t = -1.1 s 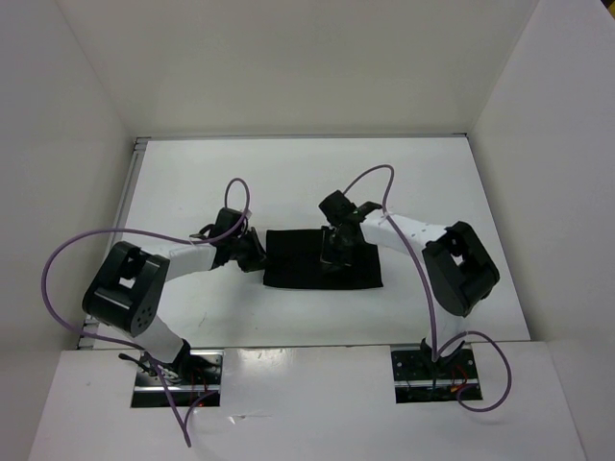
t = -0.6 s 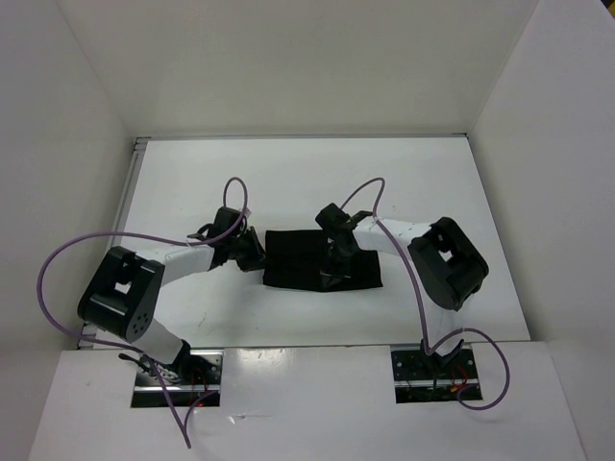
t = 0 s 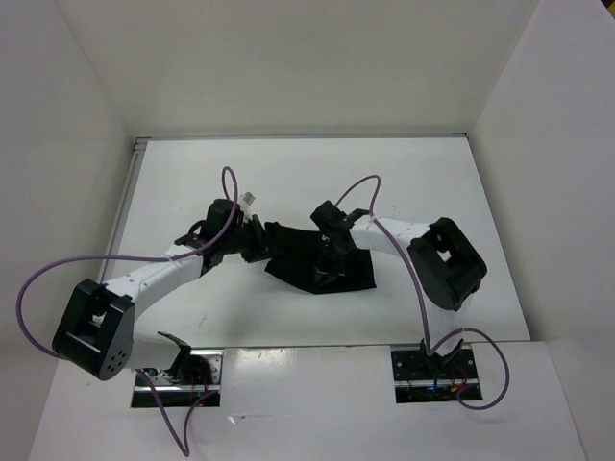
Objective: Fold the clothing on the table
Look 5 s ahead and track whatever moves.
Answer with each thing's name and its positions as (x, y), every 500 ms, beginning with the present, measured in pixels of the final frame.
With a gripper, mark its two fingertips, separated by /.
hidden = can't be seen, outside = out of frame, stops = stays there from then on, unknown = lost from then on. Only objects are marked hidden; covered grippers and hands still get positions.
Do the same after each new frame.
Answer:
black garment: (320, 259) (321, 260) (327, 262) (336, 262) (338, 260) (343, 258) (346, 259) stops
robot's left gripper: (284, 252)/(284, 252) (283, 254)/(283, 254) (298, 249)/(298, 249) (331, 257)/(331, 257) (350, 250)/(350, 250) (346, 258)/(363, 253) (343, 225)/(359, 218) (318, 252)/(320, 251) (316, 252)/(317, 251) (313, 254)/(319, 252) (313, 258)/(318, 256)
robot's right gripper: (315, 283)/(317, 284) (359, 256)/(368, 259) (365, 276)/(365, 276) (361, 276)/(361, 276) (361, 276)/(361, 276) (363, 275)/(363, 275) (372, 243)/(376, 245) (340, 243)/(340, 243) (385, 261)/(385, 261) (377, 256)/(378, 257) (371, 280)/(371, 280)

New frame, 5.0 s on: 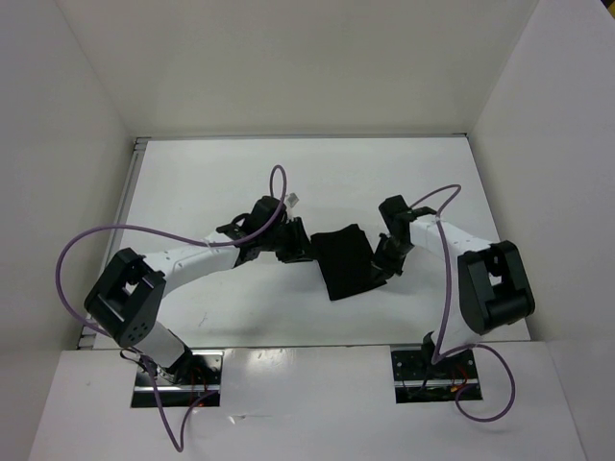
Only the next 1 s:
robot's left gripper: (313, 257)/(318, 256) (299, 251)/(308, 248) (281, 269)/(298, 266)
robot's right gripper: (372, 280)/(372, 280) (375, 281)/(375, 281) (382, 246)/(388, 252)

